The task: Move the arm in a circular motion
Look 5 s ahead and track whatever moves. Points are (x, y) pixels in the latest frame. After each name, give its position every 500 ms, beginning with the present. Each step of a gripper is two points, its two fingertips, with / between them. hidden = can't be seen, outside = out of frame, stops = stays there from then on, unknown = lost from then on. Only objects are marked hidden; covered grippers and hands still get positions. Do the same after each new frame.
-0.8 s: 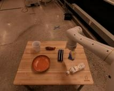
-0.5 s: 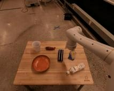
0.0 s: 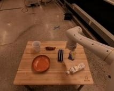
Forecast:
robot's right gripper: (71, 58)/(65, 49) (71, 58)/(65, 49) (66, 55)/(62, 50) (65, 54)/(60, 50) (63, 54)/(58, 49) (60, 54)/(55, 51) (60, 54)/(55, 50) (62, 54)/(56, 51) (61, 56)/(55, 52) (62, 57)/(56, 53) (65, 56)/(59, 52)

